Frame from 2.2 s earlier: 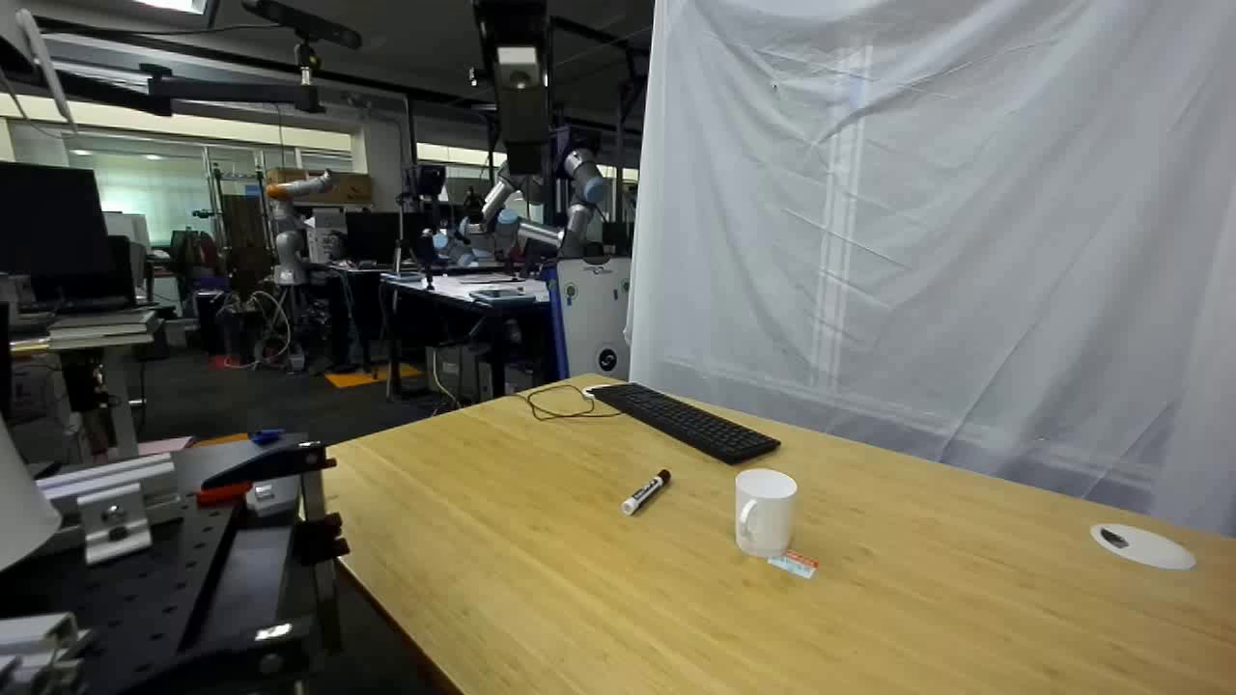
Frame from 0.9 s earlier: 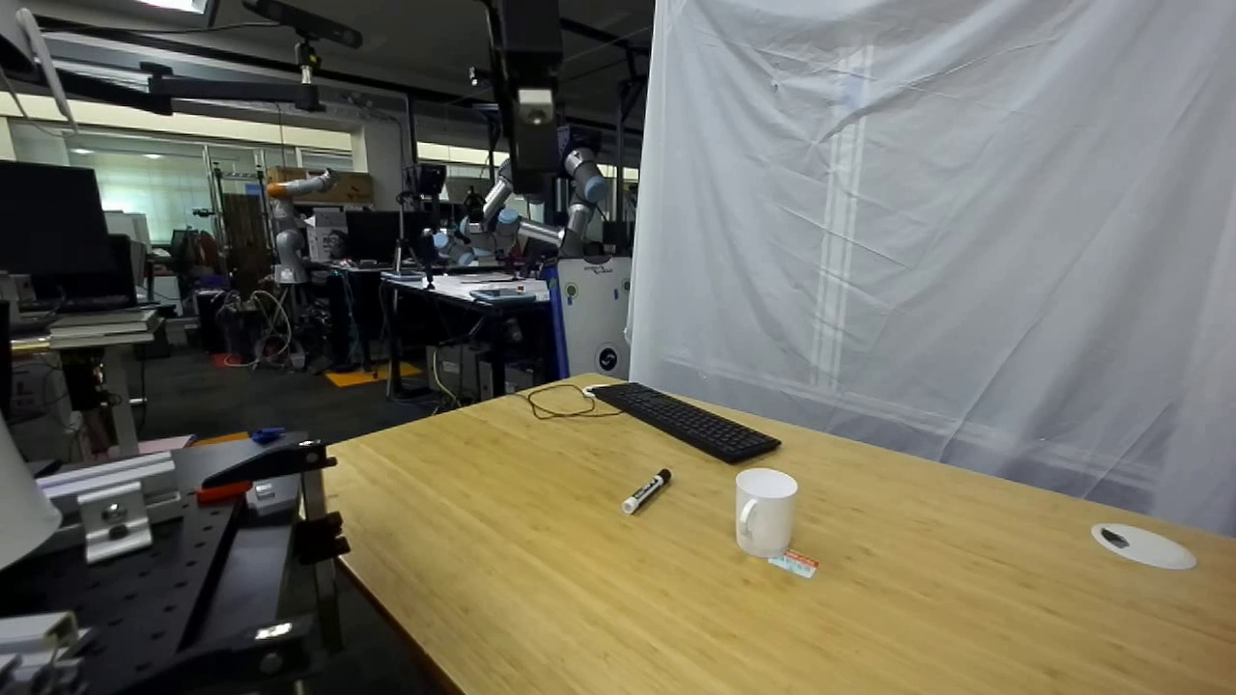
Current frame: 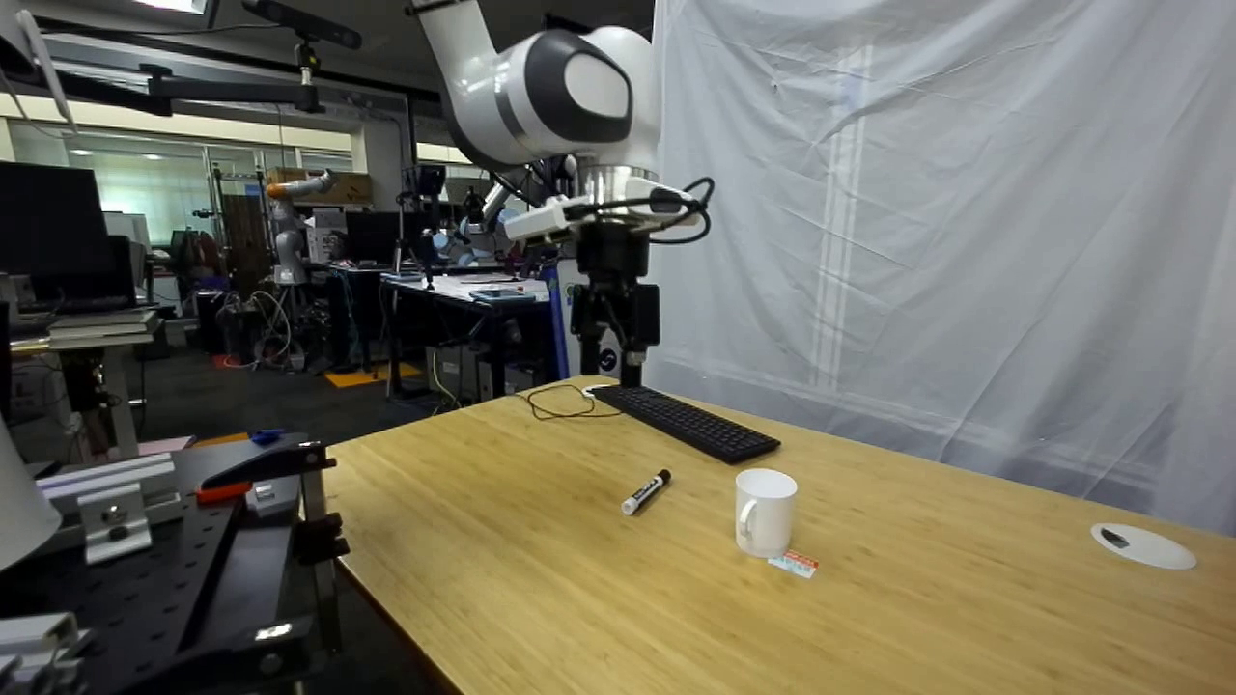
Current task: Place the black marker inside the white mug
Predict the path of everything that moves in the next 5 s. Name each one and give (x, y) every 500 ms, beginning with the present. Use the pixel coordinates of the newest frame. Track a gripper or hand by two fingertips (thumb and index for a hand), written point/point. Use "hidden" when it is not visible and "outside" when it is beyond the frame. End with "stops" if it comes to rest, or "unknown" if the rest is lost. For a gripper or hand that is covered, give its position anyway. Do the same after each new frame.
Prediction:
gripper: (630, 385)/(591, 373) (673, 467)/(628, 451) (673, 455)/(628, 444) (657, 475)/(613, 463) (658, 476)/(613, 464) (663, 482)/(617, 470) (661, 496)/(614, 482) (658, 501)/(611, 487) (655, 505)/(613, 492) (645, 503)/(627, 498) (648, 505)/(638, 502)

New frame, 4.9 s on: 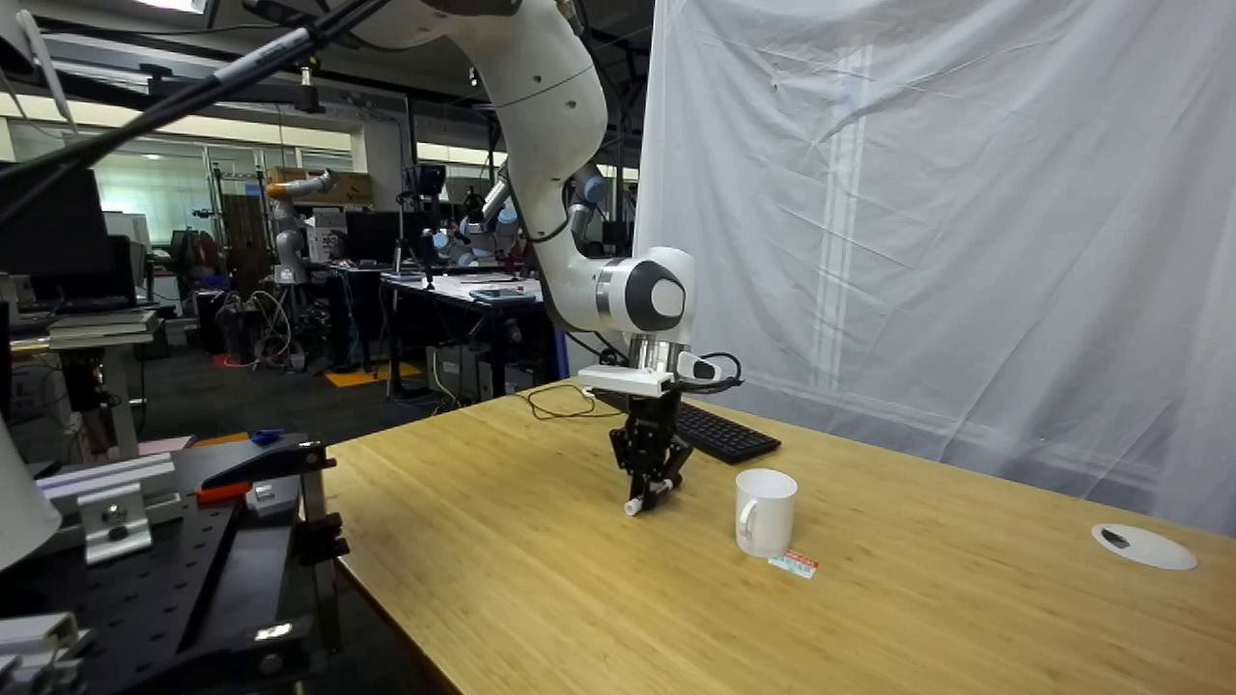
black and white marker: (653, 492) (669, 487) (691, 451) (745, 383) (783, 292) (832, 214) (829, 267) (826, 319) (823, 368) (823, 393) (823, 400)
gripper: (647, 504)/(637, 501) (662, 500)/(652, 497) (681, 468)/(671, 465) (736, 401)/(728, 400) (758, 316)/(755, 318) (815, 239)/(815, 242) (848, 306)/(851, 306) (813, 360)/(817, 359) (799, 392)/(804, 390) (799, 415)/(803, 413) (798, 419)/(802, 417)

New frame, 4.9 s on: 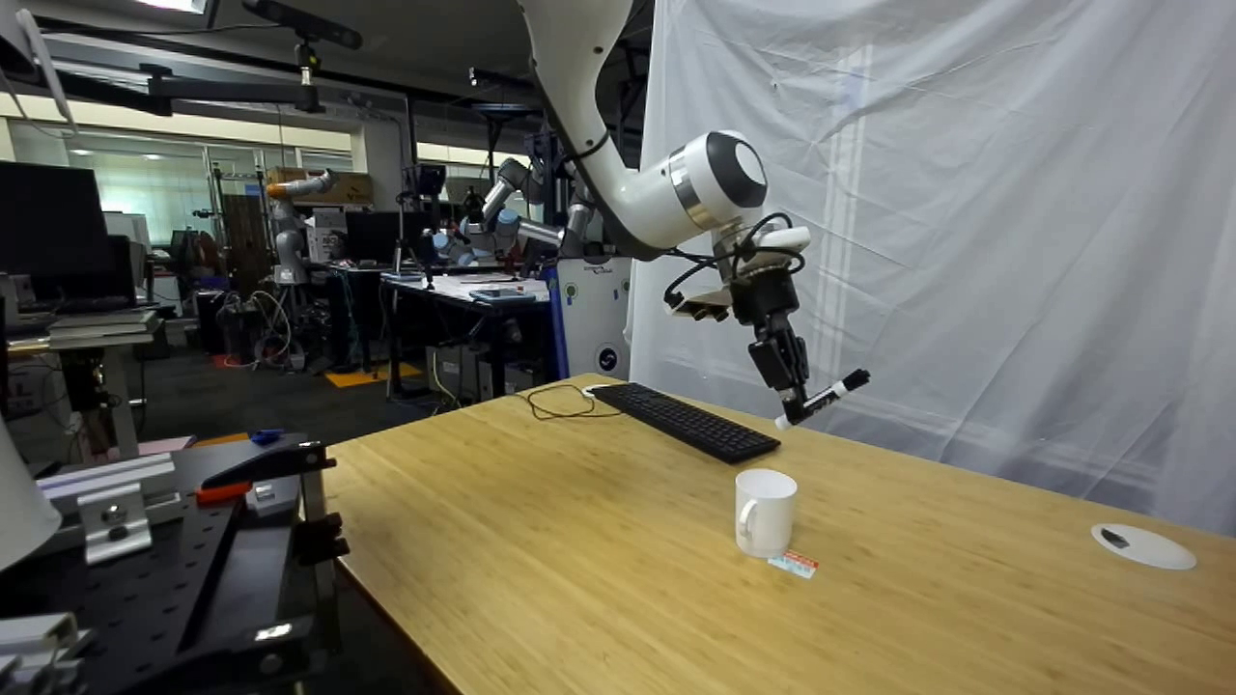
black and white marker: (823, 400) (823, 400) (823, 400) (823, 400) (809, 406) (781, 423) (773, 433) (782, 436) (768, 451) stops
hand on the left: outside outside (58, 199)/(93, 208) (95, 192)/(122, 204) (76, 191)/(104, 204) (56, 190)/(85, 204) (51, 194)/(82, 207) (54, 208)/(85, 218) (38, 202)/(69, 213) (26, 194)/(56, 208) (19, 197)/(50, 210)
hand on the right: outside (52, 376)/(42, 407) (162, 347)/(151, 367) (203, 344)/(192, 363) (189, 343)/(176, 362) (185, 342)/(172, 361) (187, 340)/(174, 359) (192, 337)/(180, 354) stops
gripper: (798, 419)/(802, 417) (799, 419)/(802, 417) (799, 419)/(802, 417) (799, 419)/(802, 417) (790, 424)/(794, 422) (750, 441)/(754, 439) (755, 450)/(759, 448) (764, 452)/(768, 449) (749, 473)/(753, 470) stops

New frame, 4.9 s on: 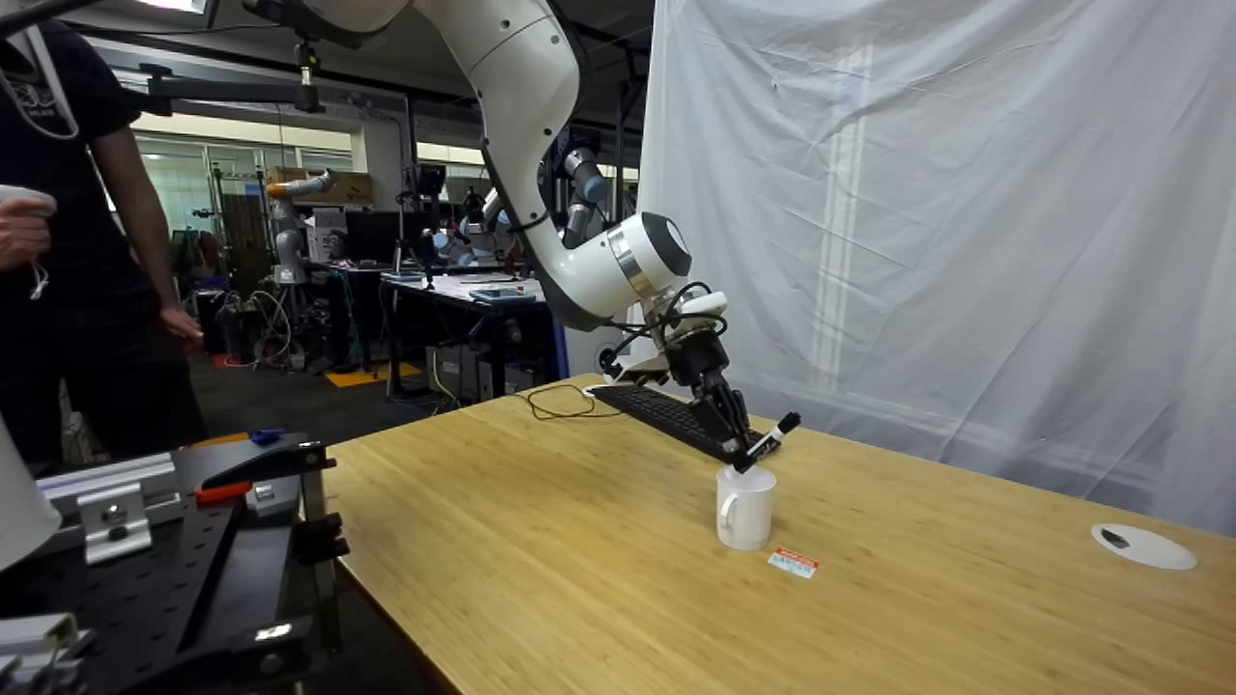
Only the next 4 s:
black and white marker: (759, 450) (758, 452) (740, 488) (747, 498) stops
hand on the left: (19, 197)/(50, 210) (20, 197)/(51, 210) (23, 195)/(64, 201) (26, 176)/(69, 181) (29, 143)/(75, 149) (28, 120)/(77, 127) (24, 101)/(76, 108) (14, 96)/(62, 102) (8, 93)/(54, 98)
hand on the right: (201, 334)/(189, 351) (201, 334)/(189, 351) (203, 334)/(191, 351) (204, 335)/(193, 351) (204, 337)/(194, 353) (203, 341)/(191, 356) (200, 344)/(186, 360) (188, 348)/(174, 364) (182, 349)/(166, 367)
gripper: (743, 465)/(747, 462) (745, 465)/(749, 463) (739, 465)/(750, 458) (729, 460)/(750, 448) (722, 423)/(738, 413) (705, 386)/(708, 375) (681, 366)/(671, 357) (661, 349)/(637, 342) (646, 361)/(608, 357)

